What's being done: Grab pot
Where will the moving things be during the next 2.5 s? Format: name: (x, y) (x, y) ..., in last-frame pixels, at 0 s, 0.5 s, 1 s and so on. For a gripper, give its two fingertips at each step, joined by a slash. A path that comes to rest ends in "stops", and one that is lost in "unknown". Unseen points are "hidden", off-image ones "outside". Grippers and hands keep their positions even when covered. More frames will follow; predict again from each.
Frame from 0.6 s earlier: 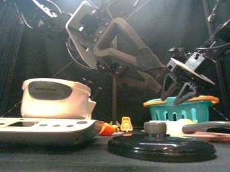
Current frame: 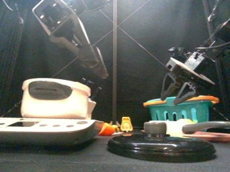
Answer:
cream pot with gray handles: (56, 99) (56, 99) (56, 99) (56, 99) (45, 98) (32, 98)
left gripper: (93, 66)/(105, 78) (43, 71)/(62, 79) (38, 78)/(56, 84) (33, 86)/(49, 88) (36, 91)/(45, 92) (37, 92)/(45, 93)
right gripper: (162, 100)/(175, 104) (163, 101)/(176, 105) (163, 103)/(176, 106) (164, 104)/(176, 108) stops

